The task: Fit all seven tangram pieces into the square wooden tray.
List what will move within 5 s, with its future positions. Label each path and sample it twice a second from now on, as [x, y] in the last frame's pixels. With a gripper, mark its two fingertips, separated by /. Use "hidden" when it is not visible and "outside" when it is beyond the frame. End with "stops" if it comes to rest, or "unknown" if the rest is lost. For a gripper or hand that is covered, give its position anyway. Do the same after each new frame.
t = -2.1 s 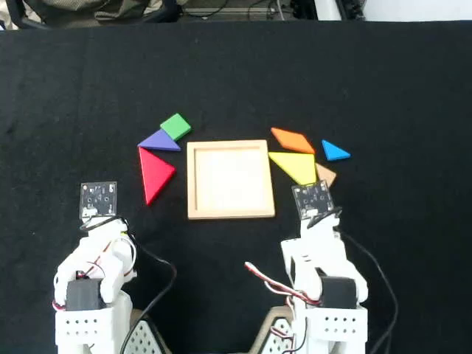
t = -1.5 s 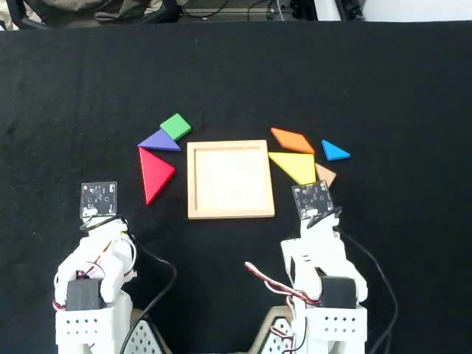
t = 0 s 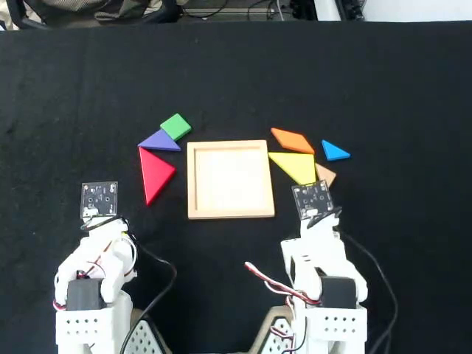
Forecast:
left gripper: [103, 240]/[112, 240] [106, 239]/[115, 240] [111, 228]/[123, 227] [117, 200]/[137, 198] [124, 172]/[149, 169] [128, 156]/[159, 153] [134, 165]/[178, 161] [135, 170]/[178, 163] [135, 175]/[178, 165] [135, 179]/[177, 167] [135, 180]/[173, 169]
right gripper: [308, 236]/[317, 235] [308, 236]/[317, 235] [307, 231]/[317, 230] [303, 211]/[314, 209] [299, 186]/[313, 185] [297, 174]/[314, 174] [294, 166]/[310, 164] [295, 168]/[311, 166] stops

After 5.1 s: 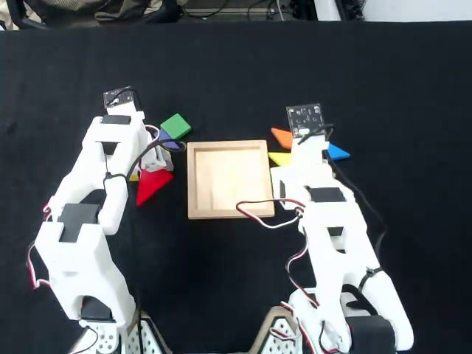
left gripper: [135, 180]/[173, 170] [134, 176]/[176, 173] [136, 179]/[179, 179] [137, 180]/[179, 180] [137, 179]/[178, 180] [137, 179]/[176, 181] [137, 177]/[172, 180] [136, 175]/[167, 180] [121, 156]/[154, 174] [124, 165]/[163, 184] [128, 174]/[164, 196]

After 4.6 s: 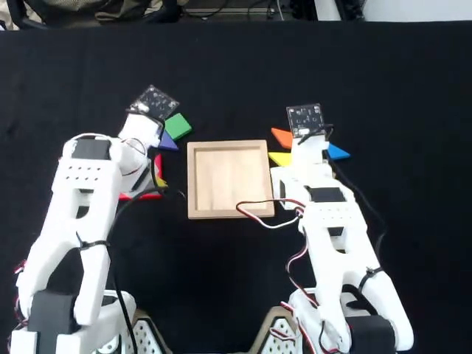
red large triangle: [147, 184] [147, 184] [147, 184] [147, 184] [147, 184] [146, 182] [150, 181] [175, 178] [200, 175] [213, 175] [215, 176]
left gripper: [125, 167]/[166, 186] [128, 176]/[164, 199] [132, 178]/[167, 201] [133, 178]/[166, 202] [135, 179]/[167, 203] [135, 178]/[166, 200] [141, 177]/[170, 195] [165, 174]/[196, 182] [189, 170]/[222, 169] [201, 169]/[237, 167] [208, 172]/[248, 172]
right gripper: [296, 170]/[312, 169] [296, 170]/[312, 169] [296, 171]/[311, 169] [294, 173]/[310, 170] [294, 173]/[310, 170] [294, 173]/[310, 170] [295, 173]/[311, 170] [301, 172]/[317, 170] [307, 171]/[323, 170] stops

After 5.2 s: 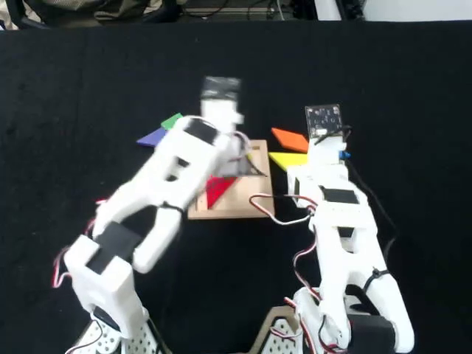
red large triangle: [215, 177] [209, 179] [202, 181] [201, 181] [204, 178] [200, 179] [196, 180] [193, 180] [193, 180] hidden hidden
square wooden tray: [230, 179] [228, 181] [225, 182] [223, 182] [221, 181] [218, 182] [215, 183] [215, 183] [215, 183] [214, 182] [202, 178]
purple triangle: [159, 140] [159, 140] [159, 140] [158, 140] [158, 139] hidden hidden hidden [156, 138] [156, 138] [147, 135]
left gripper: [212, 174]/[252, 174] [206, 176]/[243, 178] [200, 177]/[234, 182] [199, 176]/[235, 180] [203, 172]/[242, 173] [188, 181]/[225, 184] [176, 184]/[211, 189] [176, 163]/[212, 167] [215, 173]/[253, 182] [212, 185]/[247, 191] [201, 174]/[239, 175]
right gripper: [310, 171]/[325, 170] [314, 171]/[329, 171] [318, 172]/[333, 172] stops

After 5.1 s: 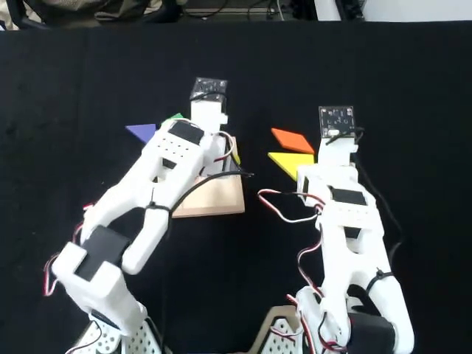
red large triangle: hidden [176, 178] [176, 178] [176, 178] [175, 178] [183, 180] [193, 183] stops
square wooden tray: [200, 178] [200, 178] [200, 178] [200, 178] [200, 178] [207, 180] [217, 183] stops
left gripper: [198, 172]/[237, 172] [131, 149]/[175, 136] [121, 161]/[161, 149] [110, 174]/[146, 162] [105, 178]/[141, 167] stops
right gripper: [319, 172]/[335, 172] [295, 162]/[310, 160] [269, 168]/[284, 164] [242, 173]/[258, 169] [233, 178]/[247, 173] [245, 177]/[255, 175] [259, 174]/[271, 171] [278, 174]/[292, 165] [295, 184]/[308, 165] [299, 183]/[314, 161] [300, 184]/[314, 163]

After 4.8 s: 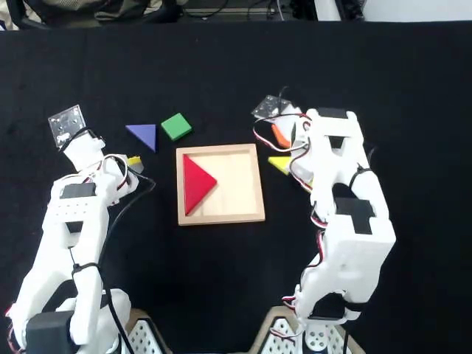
yellow large triangle: [299, 170] [299, 173] [297, 178] [261, 186] [226, 193] [231, 186] [237, 179] [232, 188] [223, 199] [218, 204] [218, 204]
right gripper: [300, 183]/[314, 162] [301, 185]/[313, 164] [299, 191]/[310, 168] [266, 200]/[271, 175] [232, 209]/[232, 182] [246, 188]/[252, 166] [260, 167]/[272, 150] [256, 179]/[265, 162] [241, 196]/[247, 179] [229, 187]/[237, 171] [224, 190]/[232, 175]

